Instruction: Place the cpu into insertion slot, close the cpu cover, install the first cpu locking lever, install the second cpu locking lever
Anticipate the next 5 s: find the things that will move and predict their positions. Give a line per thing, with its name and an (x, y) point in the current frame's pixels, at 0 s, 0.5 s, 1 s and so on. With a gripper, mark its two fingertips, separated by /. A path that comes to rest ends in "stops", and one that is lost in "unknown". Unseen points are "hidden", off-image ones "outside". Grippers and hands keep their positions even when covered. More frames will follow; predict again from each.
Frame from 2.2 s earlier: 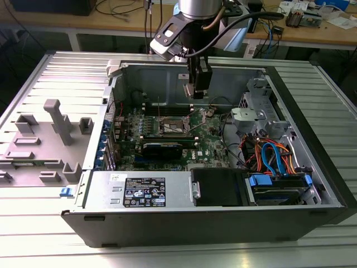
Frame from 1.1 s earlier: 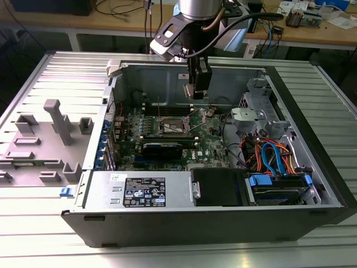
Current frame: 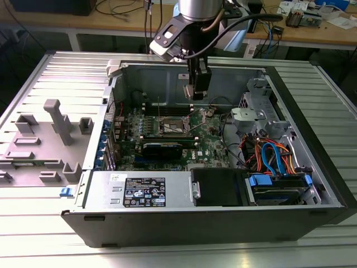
silver CPU chip: (195, 92) (193, 92) (191, 93) (189, 94) (189, 95) (189, 96) (189, 96) (189, 96) (189, 97) (188, 98) (188, 100)
gripper: (196, 98)/(192, 86) (195, 99)/(192, 87) (190, 99)/(188, 87) (189, 101)/(187, 88) (188, 104)/(187, 91) stops

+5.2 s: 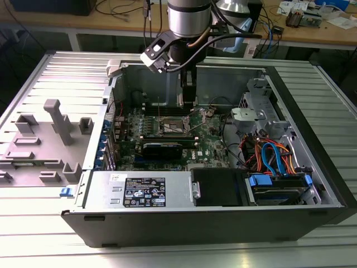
silver CPU chip: (187, 100) (187, 101) (187, 101) (187, 102) (187, 103) (187, 103) (186, 103) (186, 104) (184, 104) (183, 105) (181, 105)
gripper: (187, 107)/(186, 95) (186, 108)/(186, 96) (186, 108)/(186, 96) (186, 109)/(186, 97) (186, 110)/(186, 97) (186, 110)/(186, 98) (186, 111)/(185, 99) (186, 111)/(185, 99) (184, 112)/(184, 100) (182, 112)/(181, 100) (181, 112)/(180, 100)

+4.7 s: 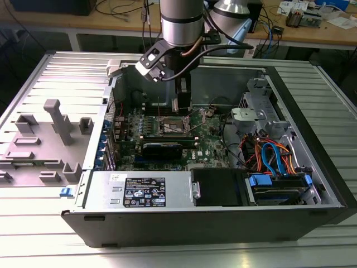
silver CPU chip: (182, 105) (181, 105) (180, 106) (180, 108) (180, 110) (178, 112) (177, 113) (176, 113) stops
gripper: (182, 112)/(181, 100) (181, 112)/(180, 100) (180, 114)/(179, 102) (179, 115)/(178, 103) (179, 117)/(178, 105) (178, 119)/(177, 107) (176, 119)/(175, 108) (176, 120)/(175, 109) stops

